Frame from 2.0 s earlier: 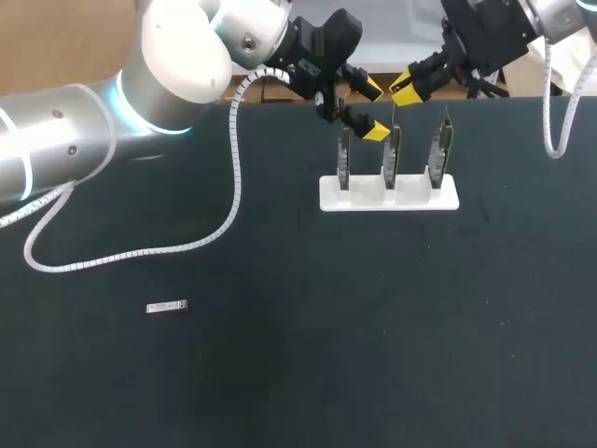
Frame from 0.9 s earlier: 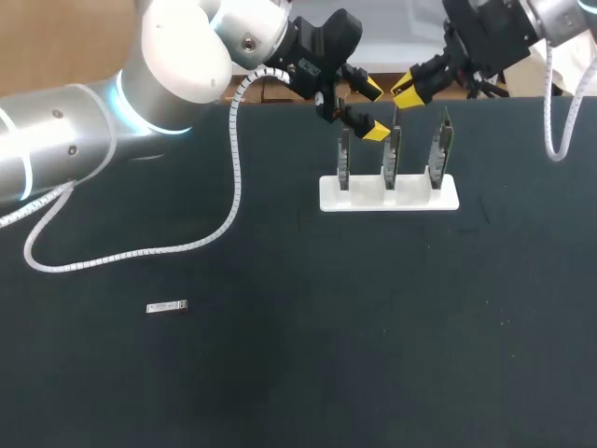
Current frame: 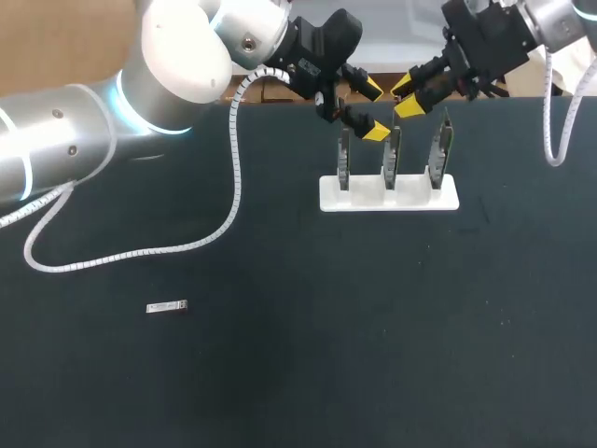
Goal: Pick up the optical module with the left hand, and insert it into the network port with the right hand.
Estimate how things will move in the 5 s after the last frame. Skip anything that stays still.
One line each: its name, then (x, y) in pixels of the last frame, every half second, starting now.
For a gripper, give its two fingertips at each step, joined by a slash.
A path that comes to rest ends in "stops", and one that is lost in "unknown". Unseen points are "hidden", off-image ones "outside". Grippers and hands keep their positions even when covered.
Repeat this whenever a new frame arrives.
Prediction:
silver optical module: (396, 112) (396, 112) (396, 113) (396, 113) (396, 113) (396, 113) (396, 114) (396, 119) (396, 123) (396, 127) (395, 130)
robot's right gripper: (398, 109)/(395, 96) (408, 114)/(400, 81) (420, 102)/(411, 70) (417, 87)/(415, 78) (405, 80)/(405, 79) (396, 85)/(396, 85) (392, 91)/(392, 91) (394, 97)/(394, 97) (392, 105)/(392, 104) (393, 108)/(393, 108) (392, 112)/(392, 112)

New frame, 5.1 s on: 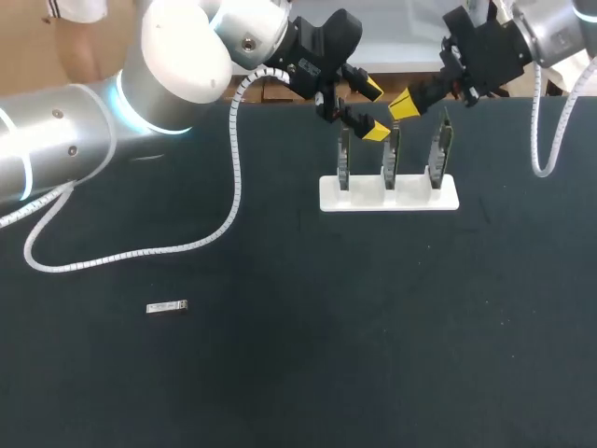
robot's left gripper: (378, 97)/(384, 133) (378, 97)/(384, 133) (378, 97)/(384, 133) (378, 97)/(384, 133) (378, 97)/(384, 133) (378, 97)/(384, 133) (378, 97)/(384, 133) (378, 97)/(384, 133) (378, 97)/(384, 133) (379, 84)/(385, 121) (340, 19)/(345, 67)
robot's right gripper: (392, 112)/(392, 112) (392, 115)/(392, 114) (393, 106)/(393, 106) (430, 95)/(430, 95) (464, 94)/(463, 94) (478, 97)/(478, 97) (481, 98)/(481, 98) (479, 105)/(476, 101) (486, 115)/(470, 93) stops

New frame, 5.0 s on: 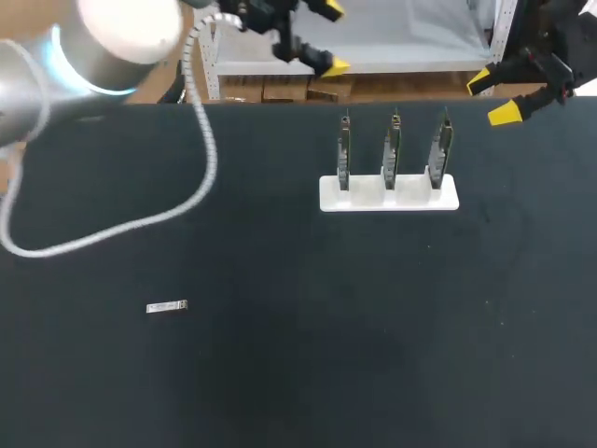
robot's left gripper: (340, 19)/(345, 67) (225, 61)/(239, 110) (170, 87)/(197, 136) (176, 115)/(198, 164) (135, 194)/(153, 245) (127, 241)/(134, 294) (126, 269)/(129, 323) (138, 276)/(141, 325) (148, 286)/(152, 335) (150, 295)/(152, 344) (155, 294)/(156, 343)

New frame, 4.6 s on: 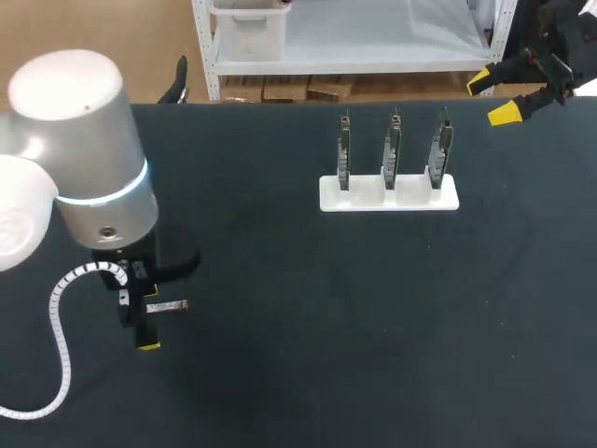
silver optical module: (167, 306) (167, 306) (167, 306) (167, 306) (167, 306) (168, 310) (182, 277) (205, 194) (211, 140) (244, 122) (323, 78)
robot's left gripper: (150, 295)/(152, 344) (156, 294)/(156, 343) (157, 294)/(158, 342) (155, 295)/(157, 342) (155, 295)/(157, 342) (155, 312)/(156, 324) (162, 297)/(163, 304) (205, 182)/(207, 189) (196, 150)/(199, 157) (231, 130)/(234, 137) (328, 73)/(329, 80)

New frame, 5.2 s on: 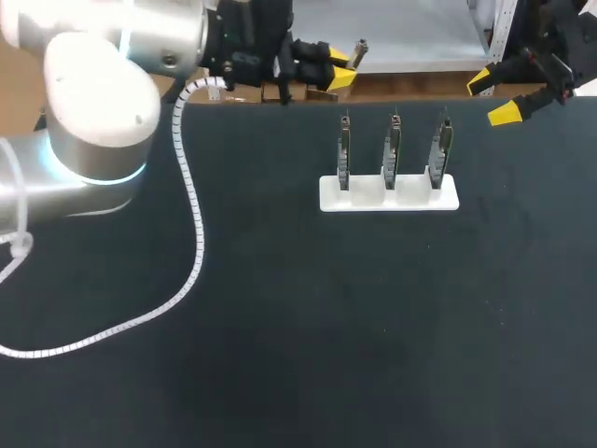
silver optical module: (355, 61) (368, 60) (393, 60) (420, 58) (440, 63) (451, 71) (455, 73) (458, 77) (459, 85) stops
robot's left gripper: (350, 68)/(351, 75) (356, 68)/(358, 75) (391, 74)/(392, 80) (423, 60)/(424, 66) (437, 71)/(438, 77) (450, 82)/(451, 86) (453, 84)/(454, 88) (454, 86)/(456, 91) (453, 97)/(455, 101) stops

